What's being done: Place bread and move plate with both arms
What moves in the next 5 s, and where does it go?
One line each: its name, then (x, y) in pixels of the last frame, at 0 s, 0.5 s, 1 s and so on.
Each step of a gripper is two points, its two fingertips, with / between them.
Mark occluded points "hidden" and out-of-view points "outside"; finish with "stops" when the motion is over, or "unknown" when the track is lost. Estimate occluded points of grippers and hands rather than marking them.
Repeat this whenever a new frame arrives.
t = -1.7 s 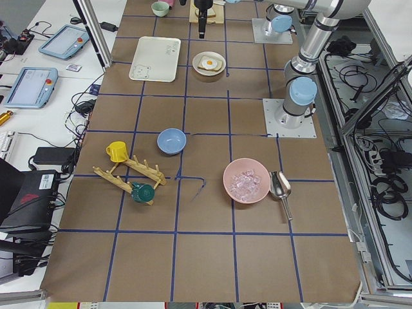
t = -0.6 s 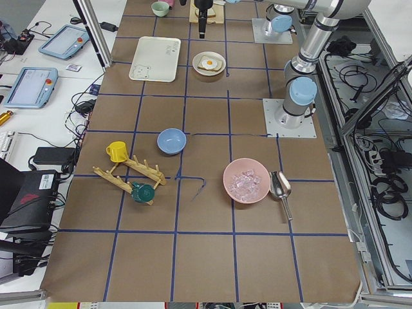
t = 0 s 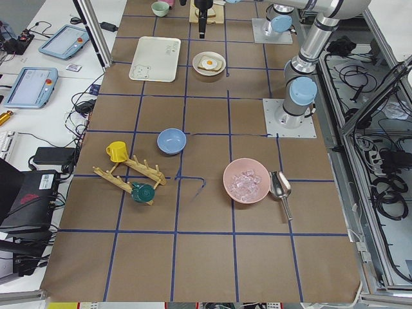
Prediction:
robot's right gripper: outside outside outside (200, 2)/outside (197, 6)/outside (194, 10)/(193, 2) (199, 14)/(197, 6) (202, 16)/(201, 8) (204, 17)/(203, 10) (204, 16)/(203, 12) (203, 13)/(203, 12)

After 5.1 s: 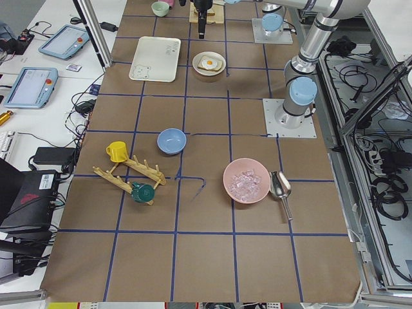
plain bread slice: (206, 12) (207, 11) (208, 9) (210, 16) (213, 26) (216, 40) (214, 48) (212, 55) (211, 60) stops
robot's right gripper: (203, 12)/(203, 11) (202, 4)/(202, 4) outside (201, 6)/(202, 5) (207, 23)/(207, 22) (211, 38)/(211, 37) (209, 48)/(210, 47) (207, 54)/(208, 53) (206, 58)/(207, 57) (201, 60)/(207, 53) (196, 48)/(203, 40)

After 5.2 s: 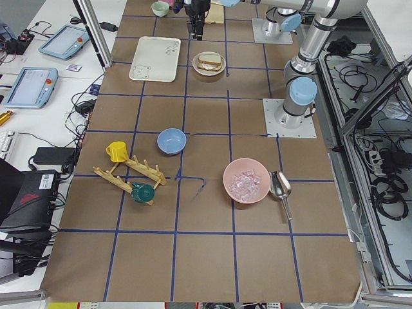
plain bread slice: (210, 59) (210, 59) (210, 59) (210, 59) (210, 59) (210, 59) (210, 59) (209, 59) (206, 58) (203, 57) (199, 56)
round cream plate: (209, 64) (209, 64) (209, 64) (209, 64) (209, 64) (209, 64) (209, 64) (209, 63) (206, 62) (202, 61) (199, 60)
bread slice with fried egg: (209, 64) (209, 64) (209, 64) (209, 64) (209, 64) (209, 64) (209, 64) (209, 63) (206, 62) (202, 61) (199, 60)
robot's left gripper: (200, 42)/(200, 28) (196, 58)/(196, 45) (200, 75)/(200, 62) (203, 79)/(203, 68) (203, 82)/(203, 71) (205, 82)/(205, 72) (208, 82)/(208, 73) (208, 79)/(208, 78) (208, 78)/(208, 77) (206, 73)/(206, 73) (202, 70)/(202, 70)
robot's right gripper: (196, 38)/(201, 29) (198, 14)/(198, 5) (197, 5)/outside (197, 2)/outside outside outside outside outside stops

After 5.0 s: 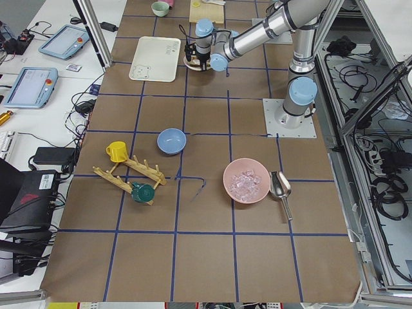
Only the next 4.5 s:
plain bread slice: (200, 56) (188, 51) (174, 51) (160, 51) (154, 52) stops
round cream plate: (200, 60) (189, 55) (175, 55) (161, 56) (155, 57) stops
bread slice with fried egg: (200, 60) (189, 55) (175, 55) (160, 56) (155, 57) stops
robot's left gripper: (202, 71)/(202, 70) (192, 65)/(192, 64) (176, 63)/(176, 63) (160, 65)/(160, 65) (157, 69)/(157, 69) (156, 72)/(156, 65) (162, 67)/(161, 53) (178, 52)/(177, 39) (189, 43)/(190, 30) (194, 42)/(195, 29)

